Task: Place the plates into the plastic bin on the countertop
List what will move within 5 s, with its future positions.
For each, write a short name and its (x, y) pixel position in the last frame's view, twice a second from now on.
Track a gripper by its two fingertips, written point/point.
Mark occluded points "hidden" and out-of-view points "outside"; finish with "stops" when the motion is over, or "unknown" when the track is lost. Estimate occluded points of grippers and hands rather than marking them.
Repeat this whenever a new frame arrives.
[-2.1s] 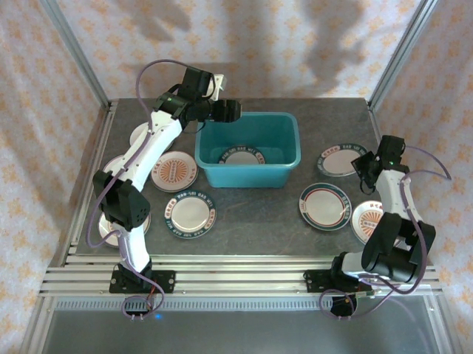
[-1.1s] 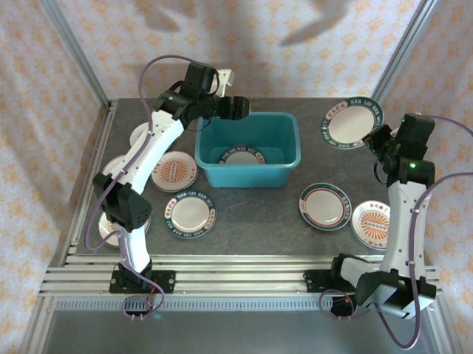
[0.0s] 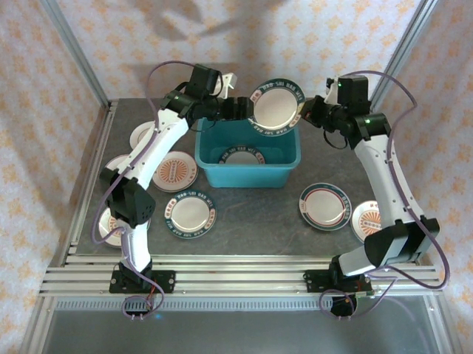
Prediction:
green-rimmed plate with lettering: (276, 107) (268, 108) (267, 112) (267, 117) (265, 121) (261, 126) (257, 131) (253, 133) (250, 142) (246, 150) (245, 153)
robot's left gripper: (233, 112)/(252, 110) (239, 114)/(252, 111) (242, 117)/(248, 116) (240, 122)/(248, 120) (239, 125)/(246, 123) (238, 123)/(239, 123) (236, 127)/(236, 127) (232, 128)/(232, 128) (231, 138)/(231, 138) (229, 144)/(229, 144) (228, 148)/(228, 148)
robot's right gripper: (302, 110)/(302, 110) (295, 110)/(295, 110) (293, 113)/(293, 113) (292, 119)/(292, 119) (291, 121)/(291, 121) (288, 128)/(289, 129) (280, 135)/(287, 139) (283, 127)/(296, 133) (295, 120)/(308, 125) (297, 127)/(311, 132) (305, 126)/(320, 132)

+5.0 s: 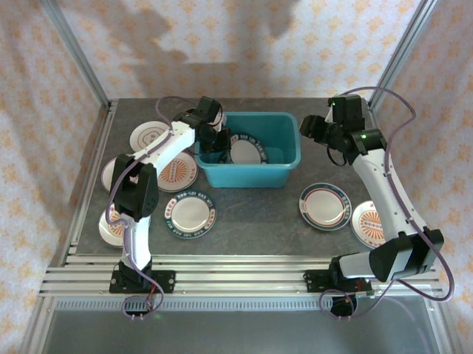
robot's left gripper: (228, 148)/(228, 148) (227, 148)/(227, 148) (225, 152)/(225, 152) (219, 152)/(227, 151) (220, 151)/(229, 150) (217, 131)/(230, 130) (169, 115)/(185, 110) (146, 168)/(160, 159) (147, 186)/(160, 173) (152, 188)/(163, 174) (154, 188)/(163, 177)

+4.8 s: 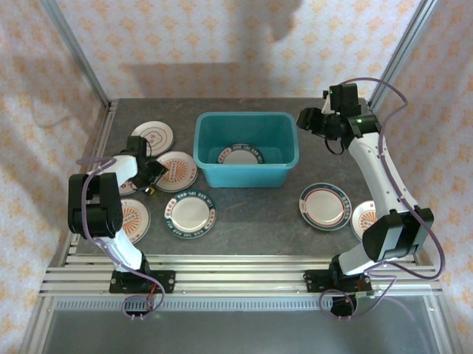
orange sunburst plate: (174, 171) (173, 171) (177, 165) (175, 164) (169, 158) (160, 136) (168, 112) (192, 104) (220, 99) (232, 99) (233, 100)
robot's left gripper: (153, 188)/(164, 175) (155, 187)/(160, 181) (161, 180)/(162, 178) (159, 172)/(159, 172) (152, 165)/(152, 165) (144, 145)/(144, 145) (145, 119)/(146, 118) (177, 103)/(177, 103) (203, 102)/(203, 102) (209, 104)/(209, 104) (211, 105)/(211, 105)
robot's right gripper: (302, 121)/(316, 126) (303, 121)/(317, 126) (304, 123)/(318, 129) (303, 123)/(318, 129) (302, 122)/(316, 127) (298, 111)/(312, 117) (285, 104)/(297, 109) (267, 96)/(277, 99) (255, 105)/(263, 108) (256, 111)/(261, 113) (257, 110)/(259, 111)

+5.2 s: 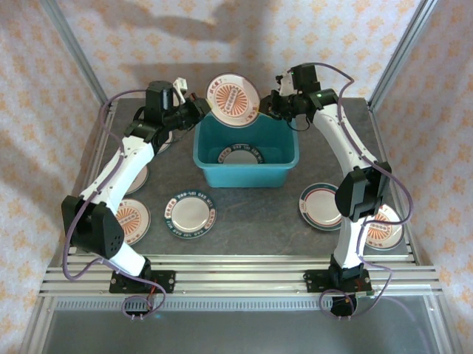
orange sunburst plate: (233, 100) (234, 102) (235, 103) (236, 105) (240, 122) (244, 138) (246, 148) (247, 150) (247, 152) stops
robot's left gripper: (211, 106)/(211, 106) (213, 106)/(213, 106) (214, 109)/(214, 109) (213, 115)/(213, 114) (209, 123)/(215, 118) (206, 120)/(214, 114) (206, 120)/(214, 114) (206, 120)/(214, 115) (204, 124)/(213, 119) stops
robot's right gripper: (258, 110)/(259, 111) (258, 110)/(261, 111) (259, 108)/(261, 109) (261, 110)/(261, 110) (263, 118)/(263, 118) (266, 137)/(267, 137) (269, 145)/(269, 145) (268, 145)/(268, 145) (266, 146)/(266, 146) (266, 150)/(266, 150) (267, 152)/(267, 152)

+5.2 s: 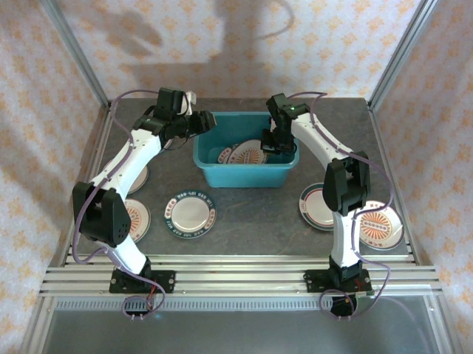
white plate with thin dark rim: (151, 137) (151, 137) (151, 137) (151, 137) (151, 137) (151, 137) (151, 137) (151, 136) (153, 134) (154, 131) (158, 129)
robot's left gripper: (203, 126)/(213, 122) (203, 126)/(212, 122) (203, 127)/(212, 122) (196, 125)/(205, 121) (158, 134)/(168, 124) (152, 159)/(160, 141) (156, 162)/(159, 144) (156, 160)/(158, 142) (156, 159)/(158, 148) (158, 148)/(158, 145) (157, 143)/(157, 143)
robot's right gripper: (268, 153)/(268, 153) (268, 154)/(268, 154) (267, 157)/(270, 157) (265, 156)/(273, 157) (265, 137)/(276, 139) (271, 128)/(286, 129) (285, 132)/(300, 134) (289, 132)/(304, 135) (292, 133)/(306, 135) (294, 137)/(308, 140) (294, 136)/(309, 139)

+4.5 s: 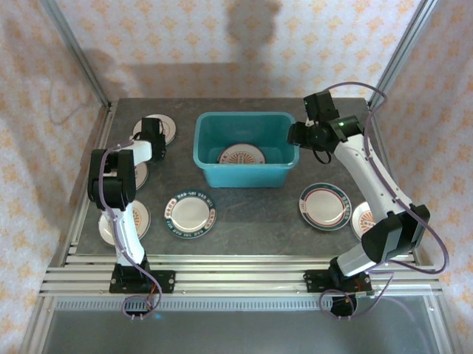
white plate with thin dark rim: (154, 131) (158, 129) (161, 128) (167, 123) (182, 107) (197, 90) (214, 84) (232, 92) (233, 98) (233, 103) (234, 107)
robot's left gripper: (158, 149)/(158, 145) (157, 143)/(157, 143) (158, 141)/(158, 140) (158, 139)/(158, 139) (153, 123)/(153, 123) (165, 97)/(165, 97) (197, 101)/(197, 101) (209, 102)/(209, 102) (209, 105)/(209, 105) (209, 109)/(209, 109) (204, 114)/(213, 107)
robot's right gripper: (294, 137)/(308, 140) (294, 136)/(309, 139) (293, 135)/(307, 138) (291, 134)/(306, 137) (282, 134)/(296, 137) (263, 105)/(275, 109) (250, 100)/(260, 104) (251, 100)/(257, 102) (253, 103)/(258, 105) (257, 103)/(258, 103) (260, 113)/(260, 113)

